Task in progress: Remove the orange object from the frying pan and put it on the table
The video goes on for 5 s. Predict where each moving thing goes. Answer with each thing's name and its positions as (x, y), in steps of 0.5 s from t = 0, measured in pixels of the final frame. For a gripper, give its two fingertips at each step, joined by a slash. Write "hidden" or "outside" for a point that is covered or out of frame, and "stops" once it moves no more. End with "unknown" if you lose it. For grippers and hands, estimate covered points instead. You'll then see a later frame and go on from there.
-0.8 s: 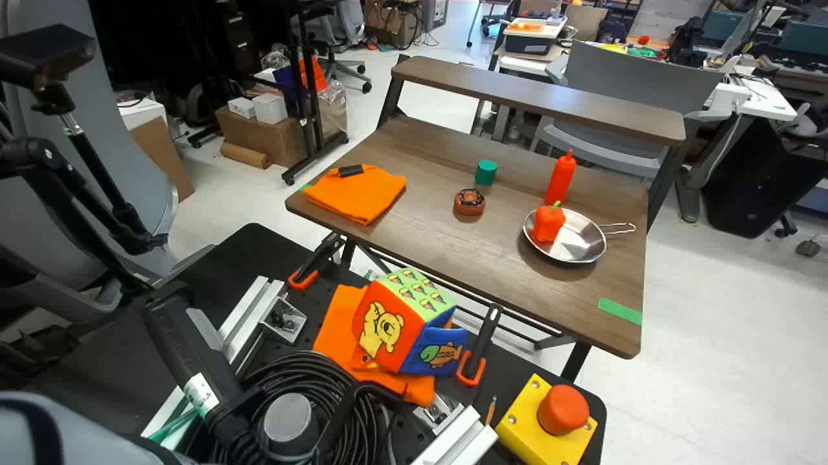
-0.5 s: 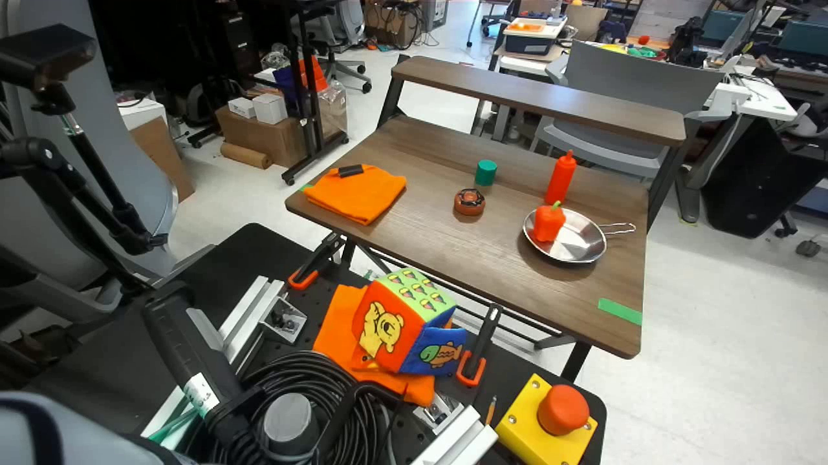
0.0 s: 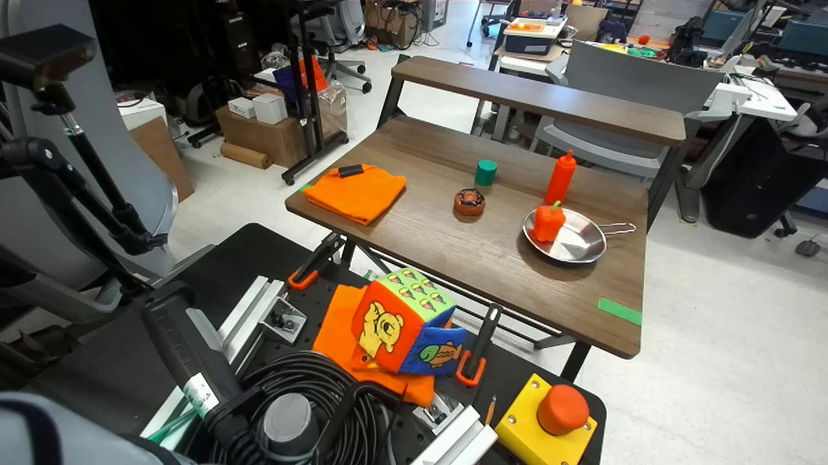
orange bell pepper: (549, 223) (549, 223) (549, 223) (549, 223) (549, 223) (549, 223) (548, 223) (548, 222) (547, 218) (552, 201) (525, 173)
gripper: outside outside (639, 49)/(535, 24) (595, 153)/(527, 122) (600, 179)/(542, 150) (596, 201)/(547, 172) (586, 217)/(543, 190) (568, 223)/(529, 198) (552, 230)/(531, 216) (562, 221)/(539, 208) (535, 188)/(509, 176)

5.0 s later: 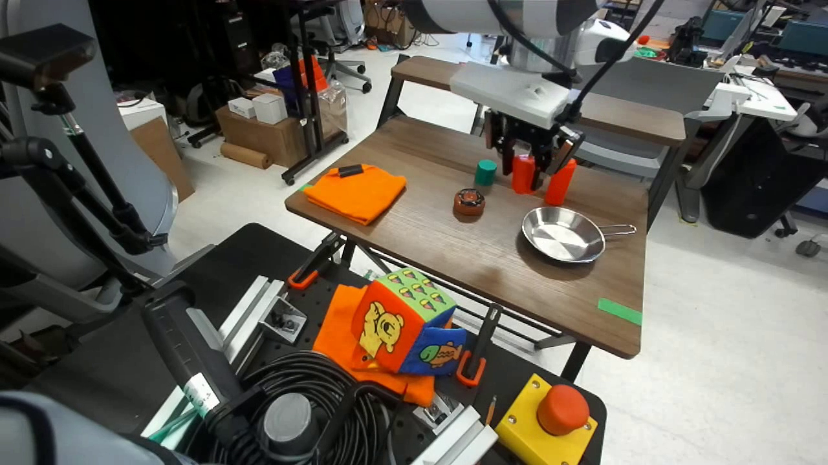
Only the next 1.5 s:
orange bell pepper: (525, 173) (477, 202) (471, 232) (473, 243)
gripper: (535, 188)/(509, 176) (484, 217)/(464, 200) (476, 247)/(459, 228) (479, 258)/(463, 240)

